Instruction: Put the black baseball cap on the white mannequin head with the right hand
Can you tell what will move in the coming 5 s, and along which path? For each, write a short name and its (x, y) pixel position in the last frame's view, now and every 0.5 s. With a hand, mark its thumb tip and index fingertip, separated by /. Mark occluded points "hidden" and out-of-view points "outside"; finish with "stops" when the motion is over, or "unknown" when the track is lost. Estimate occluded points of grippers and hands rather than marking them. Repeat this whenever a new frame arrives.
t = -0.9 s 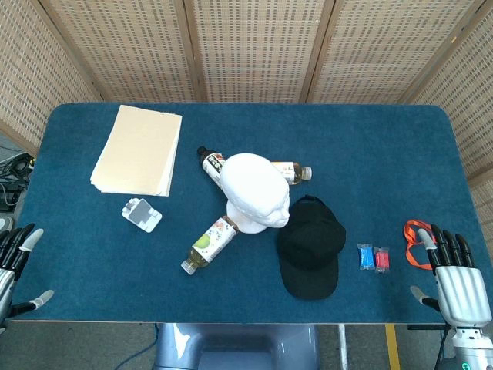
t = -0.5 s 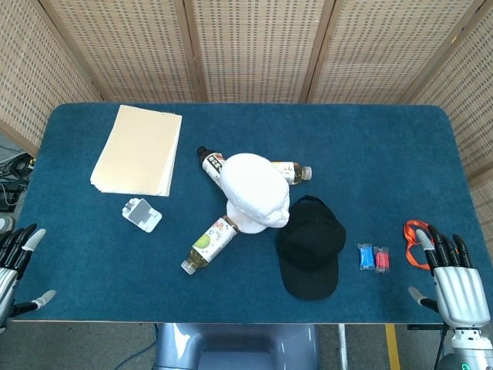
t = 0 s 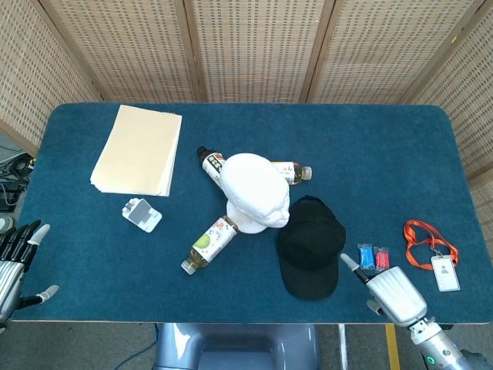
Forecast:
black baseball cap: (310, 247) (310, 247) (310, 247) (310, 245) (312, 240) (319, 224) (321, 210) (317, 197) (315, 185) (328, 151) (338, 106)
right robot hand: (368, 302)/(342, 255) (312, 295)/(290, 284) (302, 287)/(283, 284) (299, 282)/(280, 279) (302, 274)/(285, 270) (322, 258)/(310, 248) (332, 241)/(322, 226) (324, 227)/(317, 217) (328, 211)/(324, 203) (350, 174)/(346, 158) (367, 133)/(364, 114)

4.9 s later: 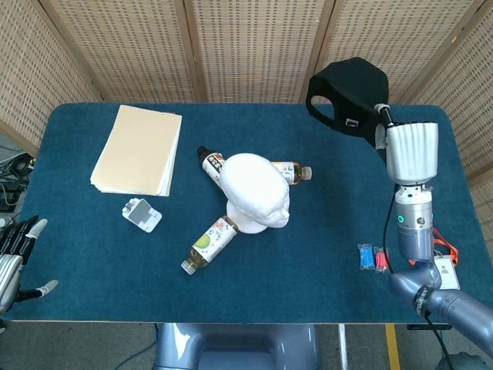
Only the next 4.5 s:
black baseball cap: (351, 103) (287, 121) (253, 151) (251, 166) (255, 182) (260, 189) (264, 190) stops
right robot hand: (379, 126)/(377, 107) (321, 159)/(311, 143) (283, 190)/(270, 176) (274, 202)/(261, 188) (276, 219)/(263, 208) (284, 227)/(271, 217) (290, 226)/(277, 217) (294, 227)/(285, 219) (300, 235)/(263, 224) (369, 235)/(336, 224)

